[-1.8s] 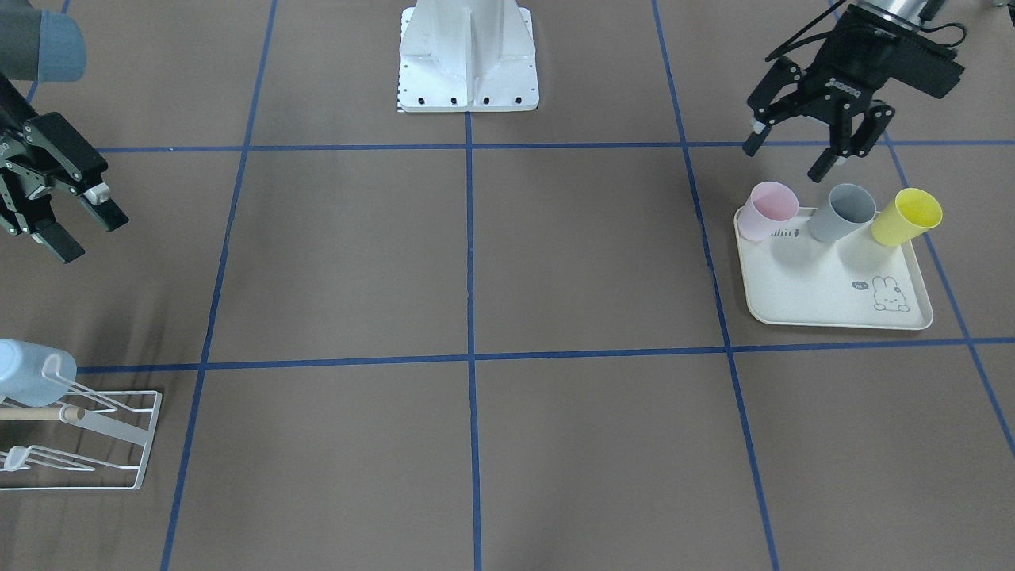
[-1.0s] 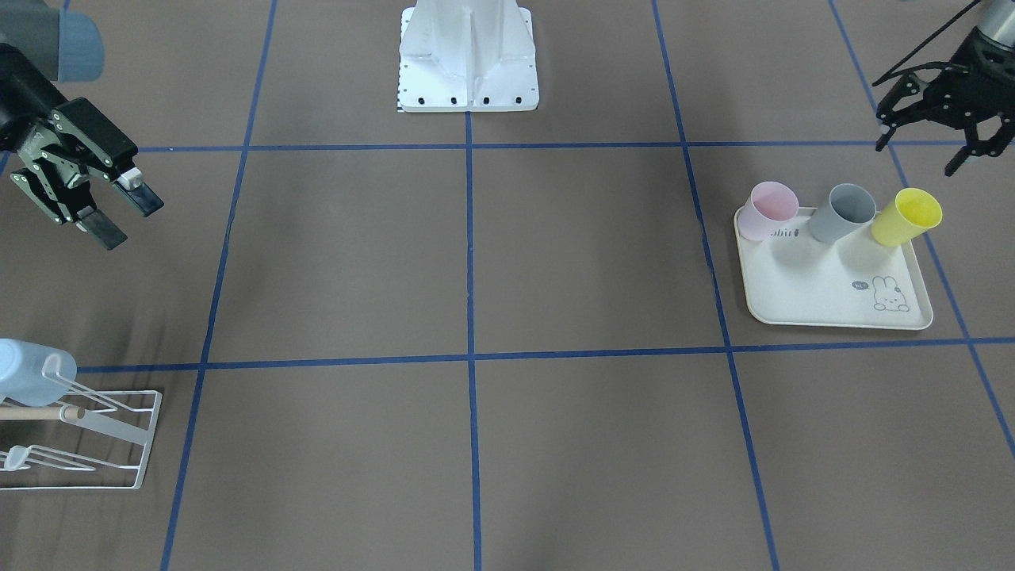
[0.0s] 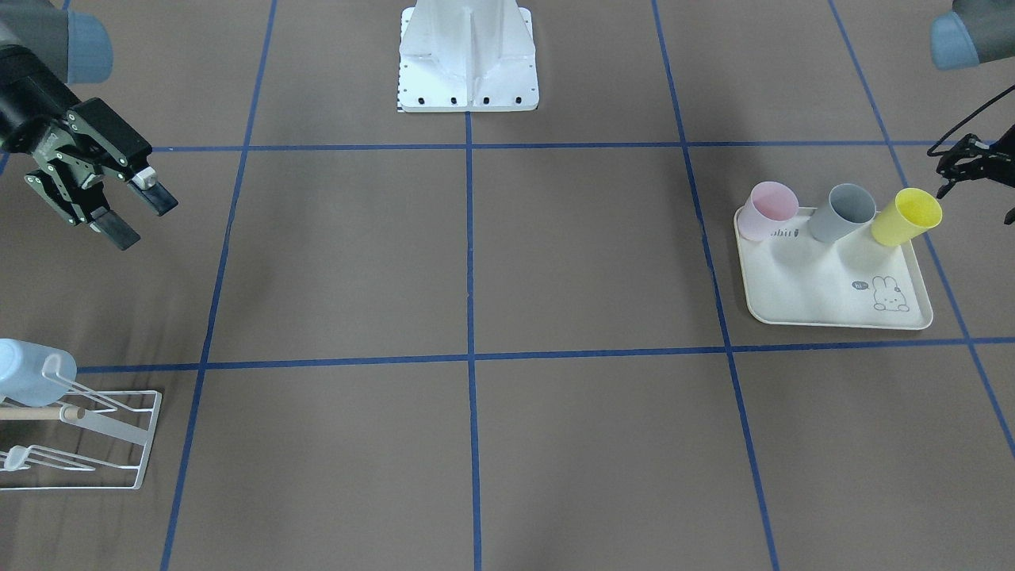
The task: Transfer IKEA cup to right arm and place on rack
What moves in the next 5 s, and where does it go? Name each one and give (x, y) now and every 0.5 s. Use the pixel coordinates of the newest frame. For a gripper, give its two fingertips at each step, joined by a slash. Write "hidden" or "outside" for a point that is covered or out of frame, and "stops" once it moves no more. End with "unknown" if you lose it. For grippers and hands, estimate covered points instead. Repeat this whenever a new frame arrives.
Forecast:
yellow cup: (906, 217) (906, 217) (906, 217) (906, 217) (906, 217) (906, 217) (906, 217) (906, 217) (903, 217) (903, 223) (921, 261)
robot's left gripper: (1003, 221)/(942, 197) (1004, 224)/(943, 201) (1000, 228)/(941, 206) (982, 228)/(927, 205) (978, 231)/(923, 207) (972, 233)/(918, 209) (959, 232)/(917, 214) (946, 231)/(917, 217) (936, 229)/(921, 222) (932, 223)/(930, 222) outside

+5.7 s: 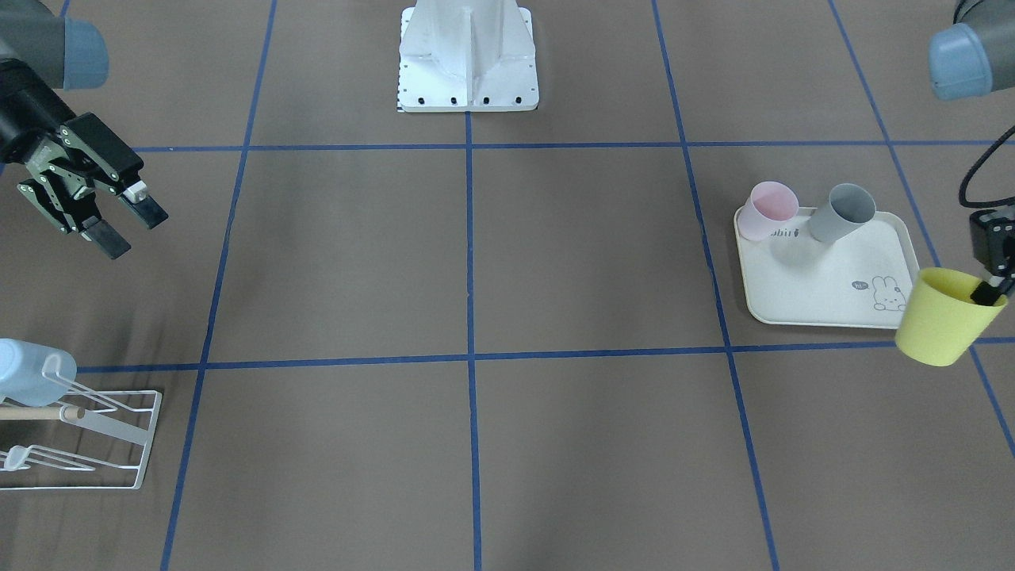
yellow cup: (947, 316) (834, 291) (720, 266) (633, 231) (580, 185) (514, 147) (487, 147) (460, 147) (433, 147) (417, 145) (400, 142)
robot's left gripper: (990, 306)/(988, 305) (836, 291)/(834, 291) (708, 266)/(708, 266) (637, 230)/(637, 230) (571, 174)/(572, 173) (517, 149)/(517, 149) (473, 143)/(474, 142) (449, 146)/(450, 146) (442, 147)/(442, 146) (423, 137)/(423, 137) (411, 139)/(411, 139)
robot's right gripper: (162, 225)/(127, 253) (161, 223)/(130, 250) (157, 214)/(139, 243) (220, 197)/(215, 232) (325, 156)/(326, 203) (364, 145)/(366, 196) (377, 134)/(380, 187) stops

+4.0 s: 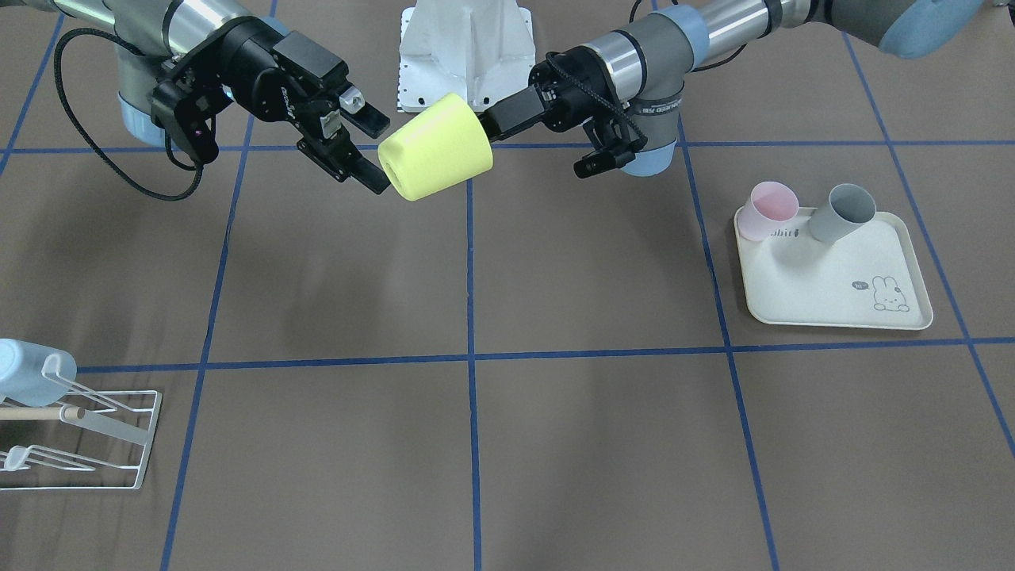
yellow cup: (435, 147) (418, 145) (401, 142) (394, 140) (392, 137) (391, 135) (359, 167) (315, 213) (222, 271) (102, 337) hidden
robot's left gripper: (443, 147)/(443, 147) (424, 138)/(424, 137) (412, 139)/(412, 138) (400, 143)/(400, 142) (400, 142)/(400, 141) (398, 138)/(400, 135) (403, 141)/(422, 119) (430, 150)/(449, 122) (476, 183)/(481, 144) (518, 189)/(500, 144) (617, 191)/(580, 147)
robot's right gripper: (384, 133)/(386, 186) (385, 133)/(386, 186) (384, 134)/(386, 187) (384, 135)/(386, 187) (384, 139)/(386, 188) (384, 150)/(388, 186) (371, 157)/(376, 194) (322, 212)/(317, 248) (222, 307)/(195, 328) (105, 372)/(55, 367) outside

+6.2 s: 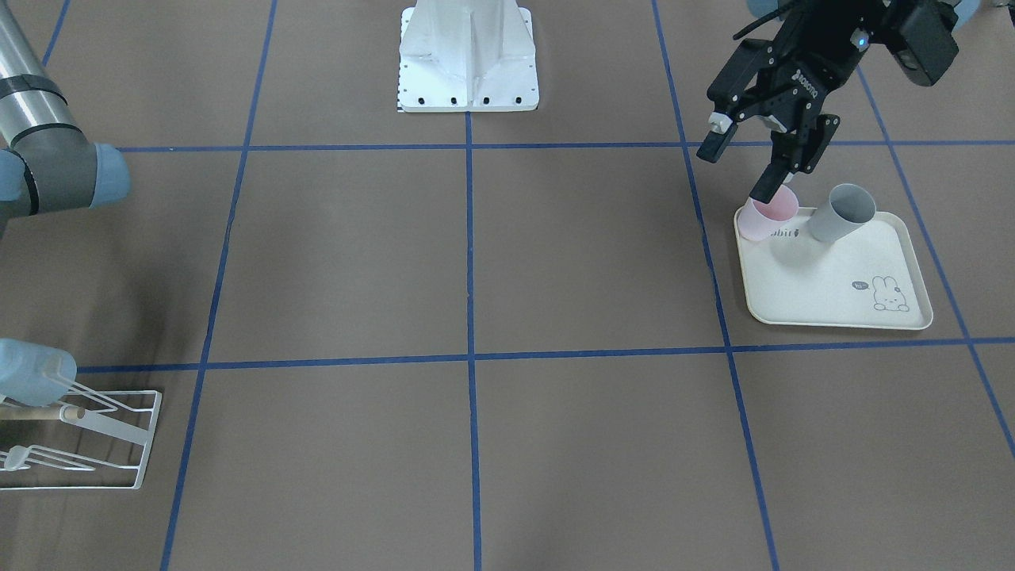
robot's left gripper: (756, 201)/(707, 163) (756, 203)/(707, 166) (755, 205)/(706, 168) (755, 205)/(706, 168) (753, 205)/(704, 168) (752, 204)/(703, 167) (750, 201)/(701, 163) (750, 199)/(701, 160) (807, 191)/(752, 154) (918, 176)/(854, 150) (937, 151)/(876, 131)
robot's right gripper: outside outside outside outside outside outside outside outside outside outside (117, 224)/(54, 250)

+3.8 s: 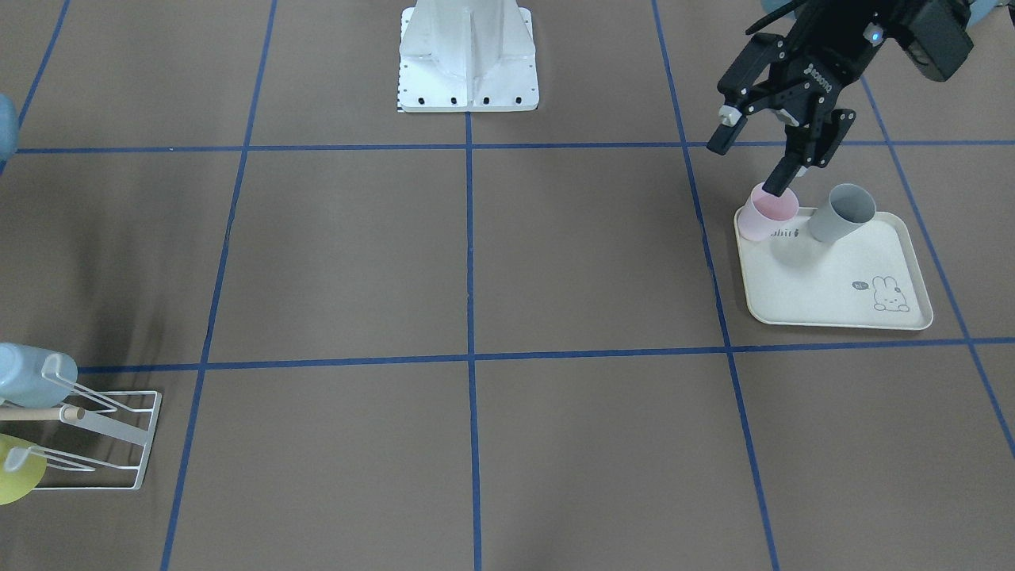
robot's left gripper: (767, 195)/(716, 156) (890, 186)/(826, 157) (932, 155)/(872, 133) (944, 153)/(883, 134) (941, 193)/(882, 174) (935, 215)/(878, 195) (914, 218)/(860, 197) (904, 221)/(852, 201) (892, 221)/(854, 206) (884, 222)/(850, 209) (875, 222)/(849, 211)
robot's right gripper: outside outside (66, 230)/outside (166, 219)/(116, 247) (201, 216)/(159, 246) (221, 212)/(180, 242) stops

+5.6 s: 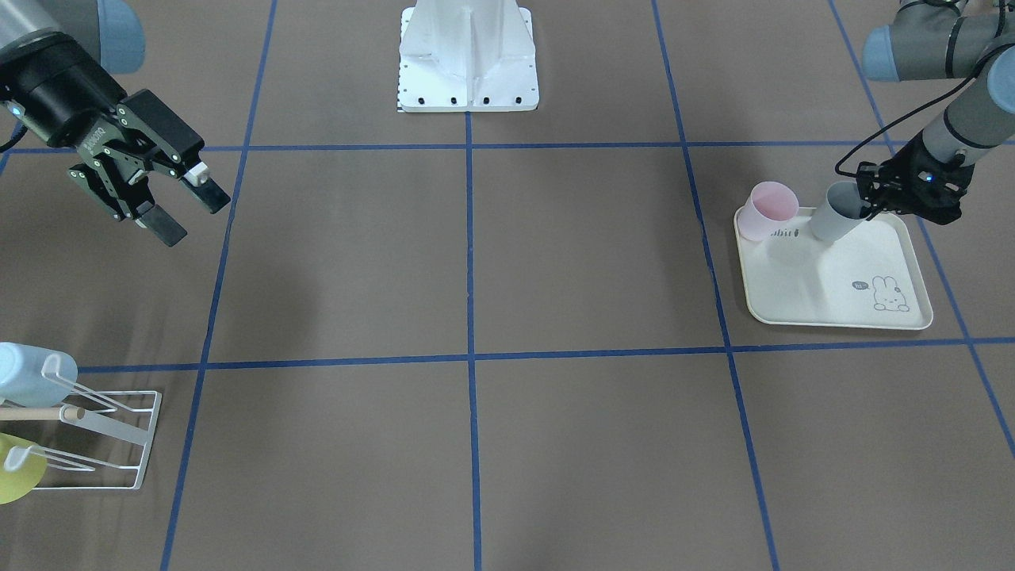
grey cup: (839, 213) (945, 228) (987, 251) (974, 280) (853, 274) (701, 257) (638, 223) (575, 190) (516, 158) (496, 149) (476, 140)
robot's left gripper: (865, 216)/(864, 216) (971, 221)/(969, 221) outside outside (879, 257)/(879, 257) (702, 244)/(703, 244) (624, 217)/(625, 216) (565, 198)/(566, 198) (515, 157)/(516, 156) (482, 139)/(483, 138) (475, 138)/(476, 138)
robot's right gripper: (224, 209)/(184, 240) (224, 206)/(185, 237) (225, 199)/(187, 231) (223, 202)/(188, 231) (226, 201)/(196, 232) (275, 183)/(257, 220) (331, 149)/(319, 197) (373, 115)/(364, 174) (392, 116)/(385, 173) (404, 112)/(397, 167) (408, 108)/(403, 163)

